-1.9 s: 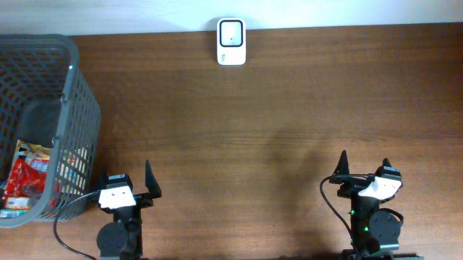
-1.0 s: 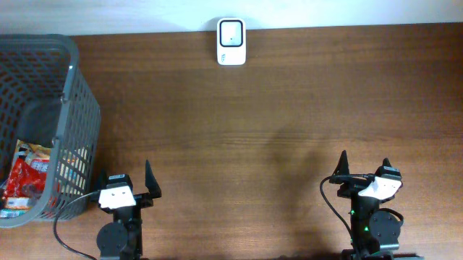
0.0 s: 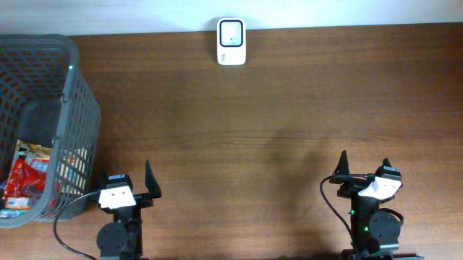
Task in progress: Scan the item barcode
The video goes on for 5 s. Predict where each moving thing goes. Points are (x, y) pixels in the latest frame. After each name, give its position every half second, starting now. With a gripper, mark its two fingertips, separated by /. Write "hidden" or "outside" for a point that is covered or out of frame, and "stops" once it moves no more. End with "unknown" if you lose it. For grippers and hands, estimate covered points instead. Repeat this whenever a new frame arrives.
red snack packet: (25, 181) (25, 181) (25, 181) (25, 181) (25, 181) hidden hidden hidden hidden (9, 129) (148, 50)
robot's left gripper: (103, 170)/(143, 163) (118, 159)/(168, 177) (90, 120)/(149, 137) (71, 67)/(124, 64) outside outside/(19, 136) (25, 194)/(47, 164) (25, 194)/(42, 171) (37, 193)/(38, 193) outside (186, 47)/(188, 47)

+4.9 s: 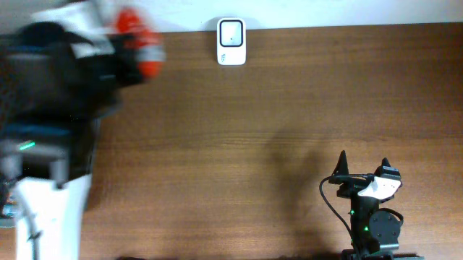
red snack packet: (139, 43) (186, 75) (233, 107) (262, 126) (262, 126) (262, 126) (262, 126) (262, 126) (262, 126) (263, 125) (265, 124)
yellow snack bag: hidden hidden hidden (43, 161) (43, 161) (43, 161) (34, 132) (76, 83) (179, 82) (222, 127) (229, 131)
robot's left gripper: (138, 40)/(139, 40) (241, 96)/(242, 96) (251, 121)/(267, 132) (148, 29)/(167, 28) outside/(13, 98) (51, 164)/(65, 144) (55, 161)/(55, 161) outside (194, 84)/(194, 84) (229, 130)/(231, 130) (237, 101)/(255, 105)

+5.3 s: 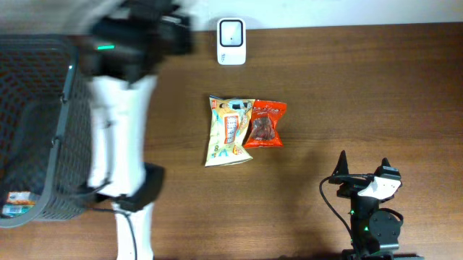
small orange pack: (20, 200) hidden hidden hidden hidden hidden (54, 104) (206, 57) (282, 98) (298, 113) (297, 113)
robot's left gripper: (152, 35)/(184, 32) outside/(19, 64) outside/(18, 150) (12, 211)/(28, 185) (20, 206)/(29, 191) (22, 196)/(22, 195) (1, 71)/(2, 70) (203, 62)/(204, 62) (290, 105)/(291, 105) (301, 113)/(305, 113) (282, 101)/(315, 107)

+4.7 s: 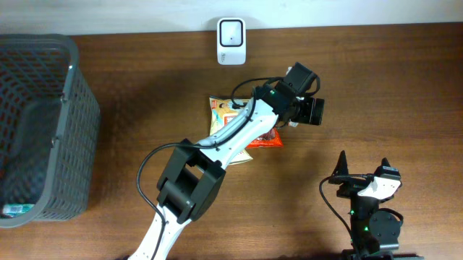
small orange pack: (297, 113) (297, 113) hidden (295, 110) (295, 109) (301, 111) (308, 114) (312, 116) stops
robot's left gripper: (288, 110)/(320, 113) (280, 79)/(288, 80) (300, 113)/(300, 113) (308, 108)/(308, 108) (271, 93)/(271, 93) (296, 111)/(296, 111) (275, 80)/(275, 80) (33, 79)/(74, 50) outside (7, 206)/(25, 171) (4, 216)/(18, 192)

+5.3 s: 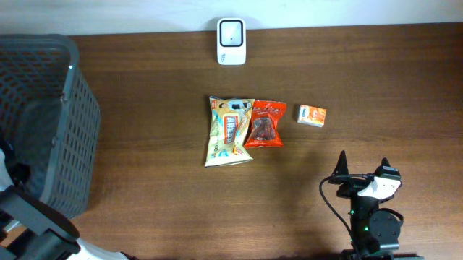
small teal pack: hidden hidden hidden hidden hidden (180, 72) (280, 111) (295, 126) (294, 129) stops
robot's left gripper: (2, 216)/(14, 197) (13, 216)/(22, 197) (24, 217)/(30, 204) (27, 201)/(27, 201) outside (198, 70)/(198, 70) (288, 110)/(288, 110) (286, 122)/(298, 124) (280, 89)/(280, 89) (298, 119)/(298, 119) (291, 117)/(291, 117)

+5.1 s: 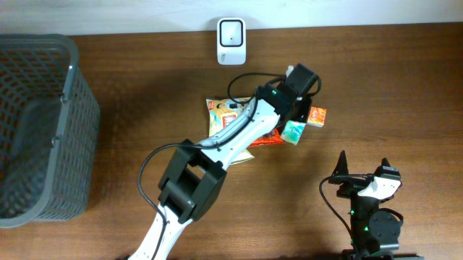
robot's left gripper: (297, 109)/(297, 109) (305, 119)/(305, 119) (299, 113)/(302, 113) (240, 74)/(280, 75) (185, 88)/(228, 83) (126, 82)/(162, 63) (43, 120)/(86, 87) (30, 127)/(73, 91) stops
robot's right gripper: (344, 152)/(382, 159) (344, 152)/(382, 159) (344, 152)/(382, 159) (344, 152)/(382, 159) (344, 152)/(382, 159) (344, 152)/(382, 159) (344, 152)/(382, 159) (310, 162)/(345, 150) (304, 179)/(343, 147) (283, 146)/(295, 112) (244, 114)/(250, 112)

